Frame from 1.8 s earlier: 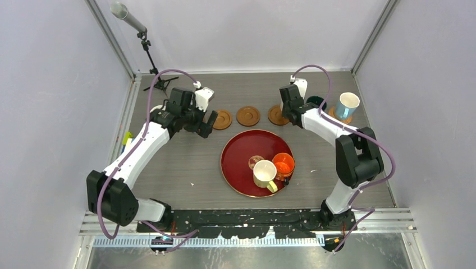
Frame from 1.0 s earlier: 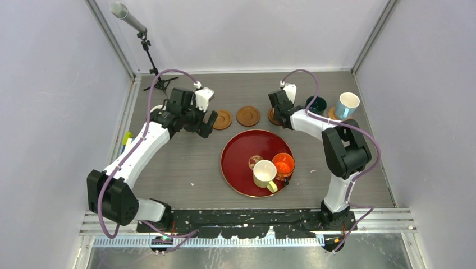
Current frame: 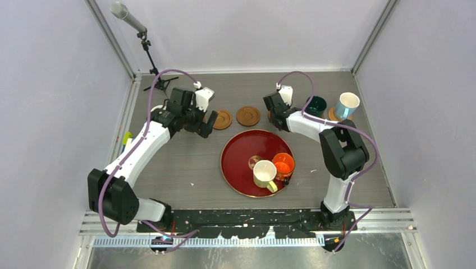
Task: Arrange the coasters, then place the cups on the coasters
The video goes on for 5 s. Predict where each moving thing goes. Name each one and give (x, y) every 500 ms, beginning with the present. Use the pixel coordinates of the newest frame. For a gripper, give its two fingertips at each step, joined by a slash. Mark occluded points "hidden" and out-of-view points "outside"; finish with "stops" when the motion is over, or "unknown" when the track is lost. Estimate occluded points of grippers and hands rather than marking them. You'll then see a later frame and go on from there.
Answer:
robot's left gripper: (193, 120)/(211, 131) (193, 120)/(211, 131) (196, 121)/(213, 133) (221, 137)/(234, 155) (254, 145)/(261, 169) (274, 162)/(275, 186) (279, 180)/(269, 200) (277, 187)/(267, 198) (271, 186)/(268, 188) (253, 171)/(250, 173) (253, 157)/(250, 158)
robot's right gripper: (279, 118)/(281, 118) (278, 117)/(282, 118) (275, 116)/(285, 117) (269, 121)/(284, 118) (282, 125)/(296, 122) (293, 121)/(308, 120) (294, 121)/(309, 120) (297, 121)/(312, 120) stops

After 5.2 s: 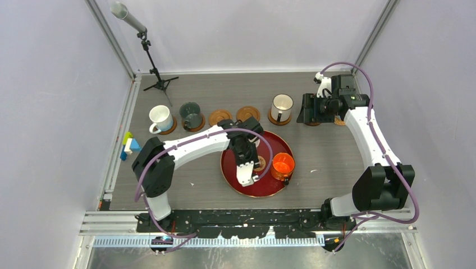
pale yellow mug: hidden hidden (248, 141) (248, 141) (247, 141) (245, 138) (242, 135) (230, 116) (219, 109) stops
robot's left gripper: (255, 157)/(249, 159) (256, 157)/(241, 162) (248, 124)/(242, 149) (228, 134)/(248, 146) (232, 146)/(253, 149) (238, 147)/(247, 149) (235, 147)/(238, 148) (224, 126)/(228, 127) (211, 120)/(214, 121) stops
robot's right gripper: (298, 121)/(314, 121) (297, 121)/(312, 121) (297, 114)/(312, 115) (296, 112)/(311, 112) stops

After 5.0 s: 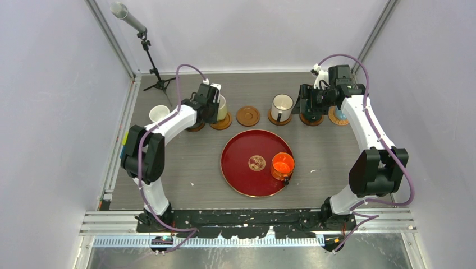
robot's left gripper: (212, 120)/(215, 120) (212, 121)/(216, 122) (212, 123)/(215, 123) (212, 121)/(218, 121) (204, 117)/(220, 120) (219, 118)/(238, 127) (267, 157)/(280, 178) (283, 157)/(295, 179) (274, 154)/(285, 175) (259, 144)/(270, 165) (266, 154)/(280, 176)
robot's right gripper: (293, 112)/(307, 113) (293, 112)/(307, 114) (293, 112)/(307, 114) (293, 112)/(307, 113) (293, 112)/(307, 113) (293, 114)/(308, 115) (299, 122)/(315, 122) (307, 119)/(323, 121) stops

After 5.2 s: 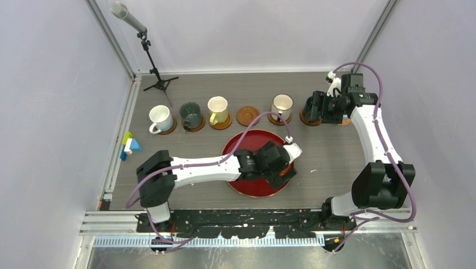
orange mug: (281, 165) (283, 155) (282, 155) (281, 153) (277, 141) (260, 114) (253, 107) (251, 109) stops
robot's left gripper: (266, 160)/(281, 179) (258, 155)/(272, 166) (264, 159)/(273, 169) (269, 160)/(271, 161) (261, 152)/(263, 154) (250, 121)/(253, 123) (242, 116)/(244, 117) stops

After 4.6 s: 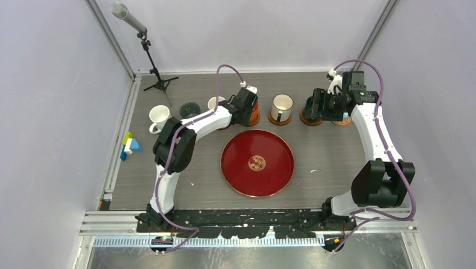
round red tray: (257, 163) (257, 163) (257, 163) (257, 163) (257, 163) (257, 163) (257, 163) (257, 163) (251, 166) (242, 170) (242, 170)
robot's left gripper: (243, 120)/(245, 120) (242, 118)/(247, 120) (243, 118)/(249, 119) (245, 119)/(252, 120) (240, 115)/(255, 119) (231, 111)/(246, 122) (220, 137)/(232, 148) (222, 140)/(231, 150) (218, 148)/(224, 156) (206, 153)/(212, 164) (204, 117)/(221, 132)
robot's right gripper: (306, 116)/(322, 118) (306, 116)/(322, 118) (306, 116)/(322, 118) (306, 116)/(322, 118) (306, 116)/(321, 118) (301, 117)/(316, 117) (285, 147)/(298, 140) (283, 150)/(293, 144) (278, 159)/(286, 153) (271, 169)/(278, 163) (269, 136)/(280, 127)

